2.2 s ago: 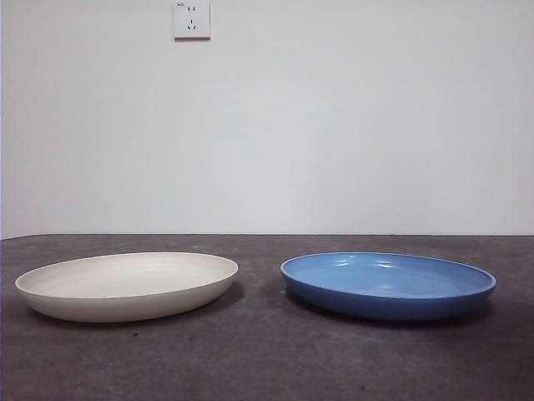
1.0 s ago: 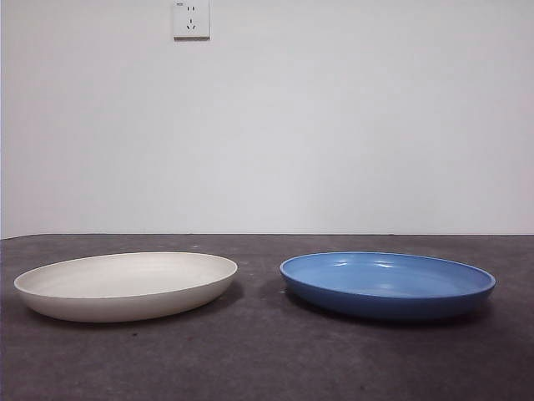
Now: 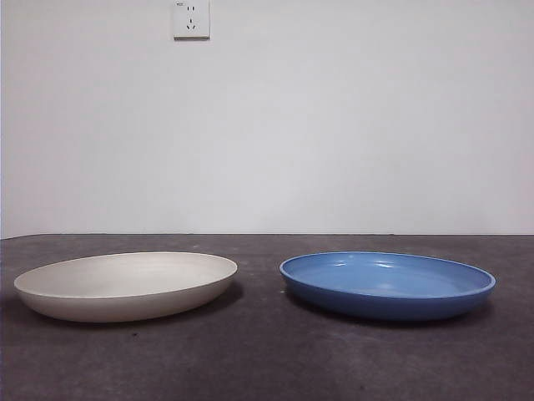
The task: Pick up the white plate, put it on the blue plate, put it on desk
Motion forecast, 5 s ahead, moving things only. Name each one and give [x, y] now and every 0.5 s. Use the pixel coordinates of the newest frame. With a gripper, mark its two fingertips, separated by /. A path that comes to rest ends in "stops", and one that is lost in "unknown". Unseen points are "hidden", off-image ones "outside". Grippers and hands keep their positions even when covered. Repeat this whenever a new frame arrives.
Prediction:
white plate: [126, 287] [126, 287] [126, 287] [126, 287] [126, 287] [126, 287] [126, 287] [126, 287] [139, 285] [170, 209] [253, 170]
left gripper: outside [4, 57]/[0, 75] [22, 36]/[0, 62] [55, 67]/[3, 94] [85, 149]/[8, 172] [86, 218]/[11, 232] [97, 251]/[34, 269] [79, 272]/[51, 276] [68, 276]/[60, 273] [95, 202]/[86, 200] [171, 167]/[162, 167]

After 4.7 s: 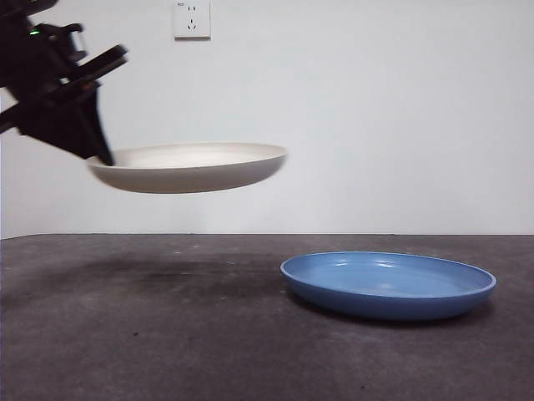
white plate: [187, 167] [293, 172] [366, 217] [386, 265] [384, 269] stops
left gripper: [111, 165]/[102, 164] [209, 170]/[200, 170] [277, 209]/[269, 208] [292, 250]/[284, 249] [314, 246]/[278, 256] [315, 208]/[269, 224] [266, 91]/[222, 114] [180, 2]/[138, 32] [153, 0]/[108, 38] stops

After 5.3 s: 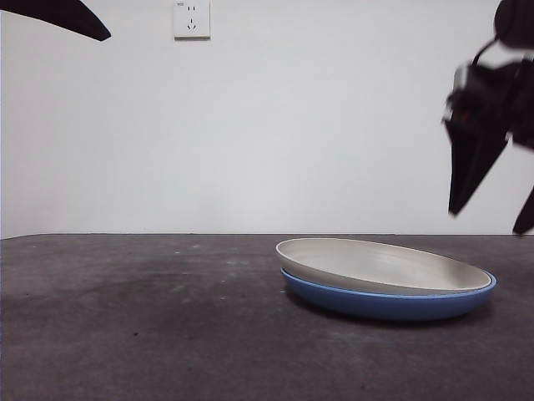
white plate: [384, 271] [384, 271] [384, 271] [379, 271] [373, 246] [325, 206] [266, 213] [250, 253] [252, 266] stops
blue plate: [389, 287] [389, 287] [389, 287] [384, 288] [379, 262] [329, 220] [270, 228] [255, 268] [256, 279] stops
right gripper: [452, 215]/[516, 234] [448, 267]/[501, 281] [462, 283]/[490, 284] [462, 282]/[475, 282] [453, 237]/[464, 236] [406, 202]/[417, 201] [348, 213]/[359, 212] [333, 251]/[344, 251] [330, 266]/[352, 271] [325, 227]/[369, 244] [357, 119]/[403, 142]

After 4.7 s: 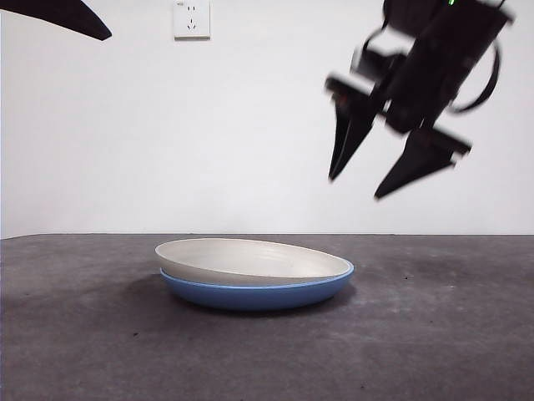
left gripper: [153, 0]/[108, 38] [153, 0]/[108, 38] [153, 0]/[108, 38] [149, 0]/[110, 34] [134, 0]/[116, 17] [126, 0]/[120, 7] [125, 0]/[120, 7] [124, 0]/[119, 7] outside outside outside
right gripper: [330, 180]/[375, 198] [381, 65]/[427, 92] [444, 0]/[483, 26] [472, 3]/[500, 53] [473, 14]/[488, 38] [473, 20]/[480, 29] stops

